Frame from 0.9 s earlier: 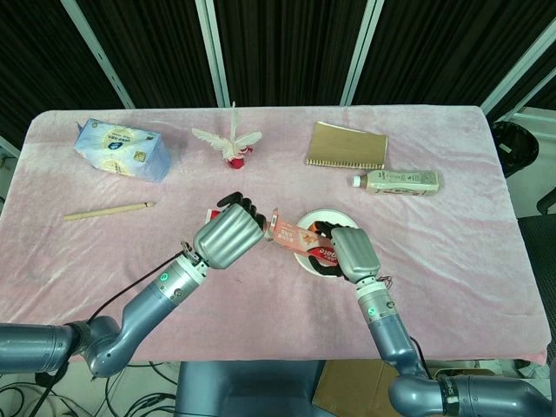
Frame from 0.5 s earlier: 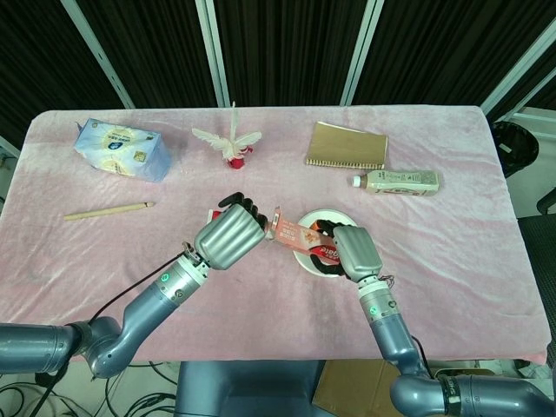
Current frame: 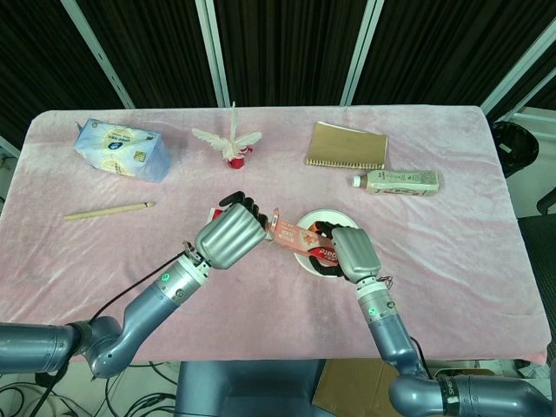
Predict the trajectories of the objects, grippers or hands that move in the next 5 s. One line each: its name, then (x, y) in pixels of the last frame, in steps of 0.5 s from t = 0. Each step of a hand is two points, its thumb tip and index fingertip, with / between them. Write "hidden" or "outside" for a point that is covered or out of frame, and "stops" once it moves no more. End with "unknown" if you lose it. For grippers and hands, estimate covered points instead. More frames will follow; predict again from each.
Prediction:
pink Colgate toothpaste box: (308, 243) (308, 242) (316, 234) (325, 225) (334, 215) (354, 196) (364, 193) (358, 220) (348, 245) (343, 251) (339, 253)
pink and red toothpaste tube: (246, 223) (248, 224) (264, 222) (276, 208) (291, 162) (335, 142) hidden hidden hidden hidden hidden
left robot hand: (260, 234)/(258, 225) (261, 235)/(260, 226) (280, 229)/(276, 222) (295, 223)/(298, 215) (311, 224)/(331, 212) (303, 226)/(335, 189) (279, 220)/(310, 179) (207, 227)/(242, 182) (144, 242)/(168, 192) (114, 265)/(130, 212) (92, 290)/(100, 234)
right robot hand: (310, 257)/(309, 229) (309, 255)/(308, 228) (313, 246)/(315, 217) (318, 238)/(324, 209) (324, 231)/(333, 201) (349, 207)/(365, 182) (359, 205)/(375, 181) (355, 234)/(363, 209) (347, 258)/(351, 234) (379, 282)/(381, 247) (421, 307)/(420, 259)

